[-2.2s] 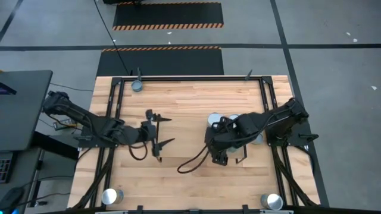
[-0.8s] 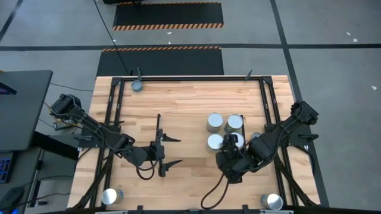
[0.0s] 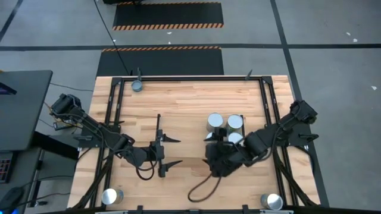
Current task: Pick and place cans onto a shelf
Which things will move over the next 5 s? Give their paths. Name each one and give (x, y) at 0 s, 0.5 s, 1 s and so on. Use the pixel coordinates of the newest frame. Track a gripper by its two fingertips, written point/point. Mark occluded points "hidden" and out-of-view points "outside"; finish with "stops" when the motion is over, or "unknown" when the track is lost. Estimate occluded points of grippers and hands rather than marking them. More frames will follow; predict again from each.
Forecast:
robot's left gripper: (181, 142)/(183, 161) (181, 143)/(182, 162) (181, 143)/(182, 162) (181, 143)/(182, 162) (181, 143)/(182, 162) (181, 145)/(182, 163) (182, 146)/(182, 166) (177, 160)/(173, 180) (173, 158)/(169, 180) stops
robot's right gripper: (203, 159)/(204, 140) (201, 155)/(202, 137) (208, 157)/(207, 138) (221, 159)/(220, 141) (218, 156)/(217, 139) (220, 161)/(218, 143) (217, 160)/(216, 142) (223, 166)/(220, 146) outside/(257, 196) outside/(274, 195) (271, 210)/(276, 191)

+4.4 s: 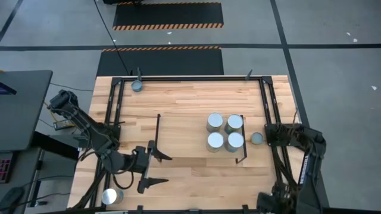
tin can with blue label: hidden hidden hidden hidden hidden (211, 179) (190, 156) (183, 150) (181, 147) (179, 146) (183, 142)
robot's left gripper: (173, 160)/(169, 180) (173, 161)/(169, 181) (173, 161)/(170, 180) (176, 161)/(175, 180) (191, 168)/(191, 187) (187, 166)/(188, 185) (173, 150)/(175, 169) (181, 144)/(184, 162) (189, 136)/(190, 154) (189, 135)/(190, 153) (189, 134)/(190, 151)
robot's right gripper: outside/(274, 199) (271, 209)/(276, 191) (276, 209)/(281, 192) (276, 206)/(279, 192) (250, 197)/(248, 181) (216, 189)/(210, 172) (194, 160)/(190, 145) (192, 155)/(189, 140) (188, 155)/(186, 139) (187, 156)/(184, 137) (190, 156)/(188, 139)

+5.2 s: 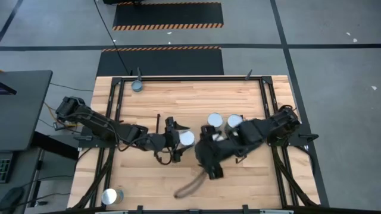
tin can with blue label: (186, 140) (188, 132) (189, 132) (190, 131) (192, 128) (193, 125) stops
robot's left gripper: (190, 129)/(193, 145) (195, 119)/(199, 135) (175, 127)/(178, 143) (183, 127)/(186, 138) (184, 121)/(188, 132) (168, 165)/(165, 178) (147, 196)/(144, 209) (132, 196)/(133, 208) (122, 178)/(125, 193) (113, 185)/(117, 200) (108, 187)/(113, 202)
robot's right gripper: (198, 165)/(196, 146) (211, 176)/(208, 157) (216, 178)/(215, 159) (218, 180)/(219, 161) (223, 185)/(223, 166) (227, 184)/(227, 165) (217, 181)/(220, 162) (211, 185)/(214, 167) (206, 180)/(210, 163) (204, 184)/(208, 167) (205, 185)/(208, 167)

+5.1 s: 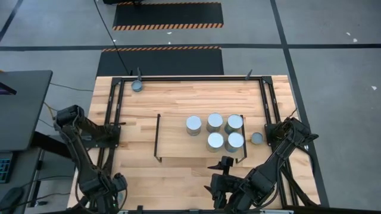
tin can with blue label: (113, 196) (115, 197) (114, 199) hidden (132, 190) (134, 188) (132, 187) (128, 187) (128, 186) (133, 185) (137, 183)
robot's left gripper: (107, 188)/(111, 204) (107, 187)/(110, 203) (107, 187)/(104, 205) (109, 190)/(108, 207) (112, 189)/(110, 206) (115, 188)/(118, 204) (124, 179)/(118, 195) (139, 187)/(124, 192) (138, 186)/(124, 191) (135, 186)/(120, 192) (145, 187)/(131, 192)

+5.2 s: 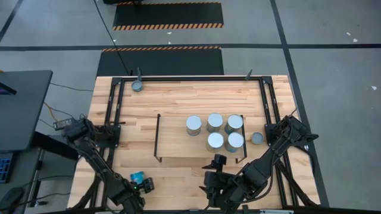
tin can with blue label: (139, 182) (143, 180) (158, 166) (182, 153) (189, 149) (193, 147) (194, 148) (194, 148) (194, 148) (194, 147) (194, 144)
robot's left gripper: (147, 188)/(133, 194) (152, 188)/(142, 195) (162, 155)/(163, 172) (184, 143)/(193, 156) (186, 138)/(198, 146) (190, 136)/(203, 147) (184, 138)/(198, 150) (200, 174)/(204, 189) (206, 163)/(210, 176) (198, 158)/(202, 170) (198, 152)/(203, 164)
robot's right gripper: (200, 186)/(202, 168) (200, 186)/(203, 168) (196, 183)/(198, 165) (199, 183)/(198, 163) (203, 188)/(201, 168) (206, 190)/(203, 171) (206, 190)/(204, 170) (210, 190)/(208, 171) (210, 191)/(208, 172) (212, 192)/(209, 172) (216, 194)/(213, 175)

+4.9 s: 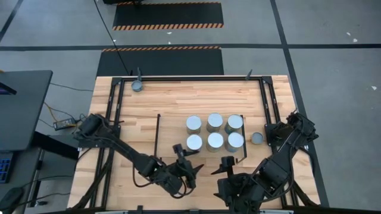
tin can with blue label: (235, 142) (235, 142) (235, 142) (234, 142) (234, 144) (227, 151) (222, 151) stops
robot's left gripper: (199, 152)/(203, 164) (189, 161)/(192, 175) (192, 168)/(195, 182) (201, 154)/(206, 166) (198, 154)/(203, 166) (195, 156)/(200, 168) (198, 171)/(200, 185) (197, 170)/(199, 184) (198, 169)/(201, 182) stops
robot's right gripper: (214, 194)/(211, 174) (235, 189)/(234, 170) (240, 170)/(241, 151) (230, 156)/(230, 138) (243, 166)/(242, 149) (251, 171)/(251, 155) (241, 172)/(240, 155) (227, 175)/(220, 160) (230, 163)/(220, 151) (229, 163)/(217, 152) (226, 162)/(215, 152)

